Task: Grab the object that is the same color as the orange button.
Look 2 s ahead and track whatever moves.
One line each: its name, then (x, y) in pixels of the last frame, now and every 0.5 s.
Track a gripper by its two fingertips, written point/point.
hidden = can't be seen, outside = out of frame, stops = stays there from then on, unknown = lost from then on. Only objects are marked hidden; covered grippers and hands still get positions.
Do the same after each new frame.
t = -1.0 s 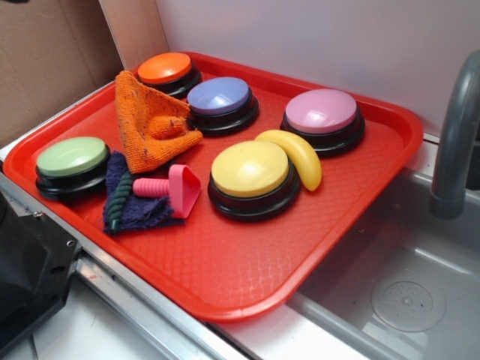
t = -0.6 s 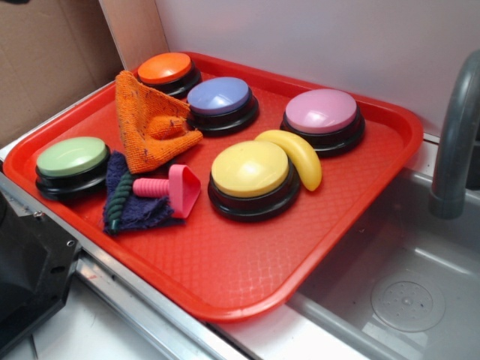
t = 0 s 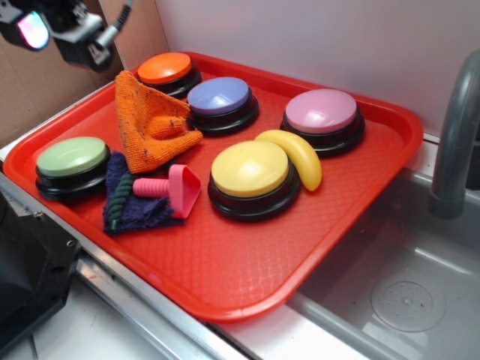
orange cloth: (152, 125) (152, 125) (151, 130) (147, 121) (136, 99)
robot's right gripper: (44, 49)/(94, 63) (83, 95)/(138, 106) (107, 119)/(152, 127) (120, 120)/(139, 125) (130, 74)/(144, 79)

